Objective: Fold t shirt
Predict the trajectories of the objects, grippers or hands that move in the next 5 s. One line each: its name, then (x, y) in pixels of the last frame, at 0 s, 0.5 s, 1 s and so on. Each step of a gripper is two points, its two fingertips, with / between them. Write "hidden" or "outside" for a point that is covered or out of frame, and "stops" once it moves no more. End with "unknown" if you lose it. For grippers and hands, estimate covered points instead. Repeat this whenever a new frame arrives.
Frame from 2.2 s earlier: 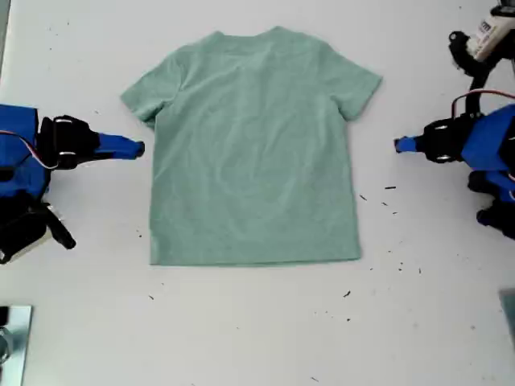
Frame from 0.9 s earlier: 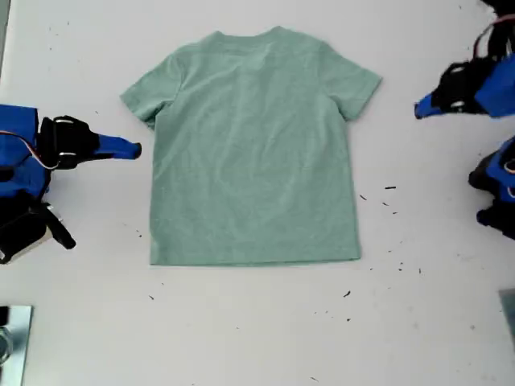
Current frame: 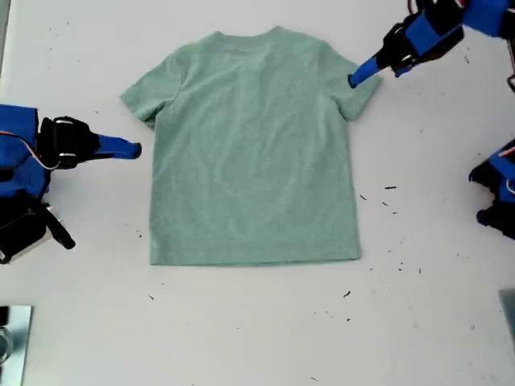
green t-shirt: (253, 147) (260, 144) (271, 140) (264, 144) (263, 144) (263, 144) (263, 144) (263, 144) (262, 143) (257, 139) (257, 140)
robot's left gripper: (133, 157)/(133, 157) (133, 157)/(133, 157) (133, 157)/(133, 157) (133, 157)/(133, 157) (133, 157)/(134, 157) (133, 157)/(133, 157) (112, 87)/(112, 87) (126, 31)/(142, 33) (143, 74)/(169, 79) (147, 51)/(148, 51) (201, 56)/(201, 56)
robot's right gripper: (398, 52)/(362, 59) (391, 52)/(388, 52) (373, 27)/(372, 27) (272, 79)/(268, 79) (315, 61)/(294, 63) (409, 147)/(406, 148) (410, 148)/(407, 148) (408, 146)/(406, 146) stops

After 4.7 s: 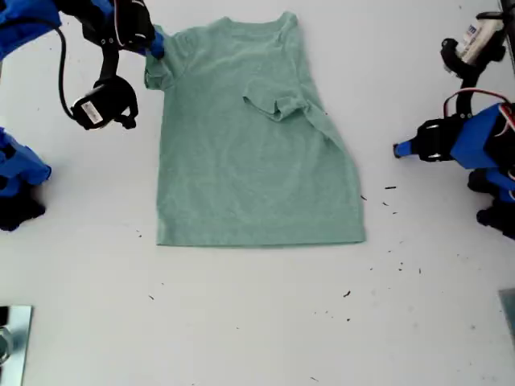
green t-shirt: (253, 136) (260, 144) (261, 145) (261, 145) (261, 145) (261, 145) (264, 146) (281, 152) (264, 147) stops
robot's left gripper: (153, 46)/(154, 46) (247, 84)/(248, 84) (211, 41)/(233, 46) (135, 157)/(136, 157) stops
robot's right gripper: (406, 144)/(404, 144) (406, 144)/(404, 144) (406, 144)/(404, 144) (407, 145)/(405, 145) (396, 139)/(396, 139) (366, 176)/(338, 185) (368, 185)/(363, 186) (368, 171)/(367, 171) (284, 186)/(284, 186) (294, 198)/(270, 206) (399, 166)/(395, 167)

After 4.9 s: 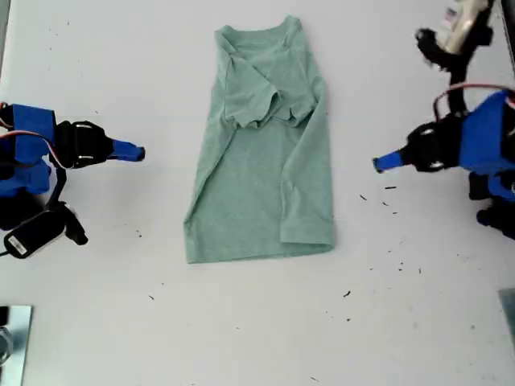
green t-shirt: (262, 148) (262, 148) (262, 148) (262, 148) (263, 147) (260, 147) (258, 147) (253, 147) (255, 145) (269, 147) (290, 160)
robot's left gripper: (133, 155)/(133, 155) (129, 172)/(129, 172) (171, 190)/(187, 199) (173, 185)/(192, 194) (183, 184)/(194, 189) (153, 155)/(180, 165) (175, 190)/(199, 202) (173, 190)/(174, 190) (182, 176)/(183, 176) (259, 192)/(271, 197) (265, 206)/(274, 211)
robot's right gripper: (382, 155)/(371, 157) (396, 165)/(393, 165) stops

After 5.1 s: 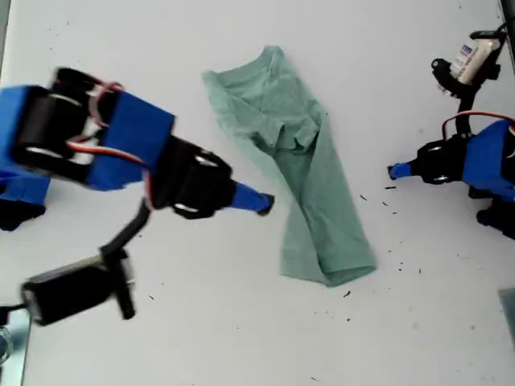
green t-shirt: (295, 163) (288, 166) (287, 166) (287, 166) (287, 166) (287, 166) (286, 166) (284, 166) (279, 166) (272, 166) (265, 166)
robot's left gripper: (258, 206)/(260, 208) (235, 227)/(239, 230) (130, 187)/(130, 187) (132, 176)/(132, 176) (156, 199)/(157, 200) (275, 251)/(296, 269) (274, 247)/(293, 261) (255, 238)/(263, 244) (250, 227)/(250, 228) (238, 253)/(238, 253) (232, 250)/(232, 251)
robot's right gripper: (397, 166)/(394, 166) (397, 166)/(394, 166) (397, 166)/(394, 166) (397, 166)/(394, 167) (409, 170)/(406, 172) (410, 207)/(378, 239) (396, 213)/(365, 237) (361, 224)/(344, 236) (323, 239)/(320, 242) (320, 238)/(316, 241) (295, 243)/(292, 246)

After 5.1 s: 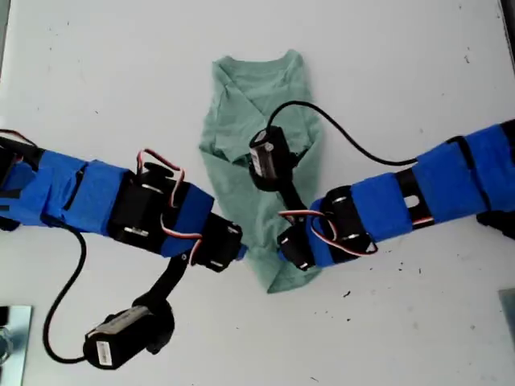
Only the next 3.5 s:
green t-shirt: (263, 166) (263, 166) (261, 166) (260, 165) (256, 137) (254, 128) stops
robot's left gripper: (232, 251)/(232, 252) (237, 265)/(254, 277) (237, 255)/(248, 262) (241, 251)/(242, 252) (249, 187)/(250, 188) (223, 61)/(246, 57) (143, 78)/(145, 78) (134, 157)/(136, 156)
robot's right gripper: (285, 244)/(282, 247) (285, 244)/(281, 247) (283, 245)/(279, 247) (277, 245)/(273, 248) (272, 156)/(268, 158) (329, 45)/(315, 42) (399, 93)/(393, 92) (400, 146)/(398, 146)

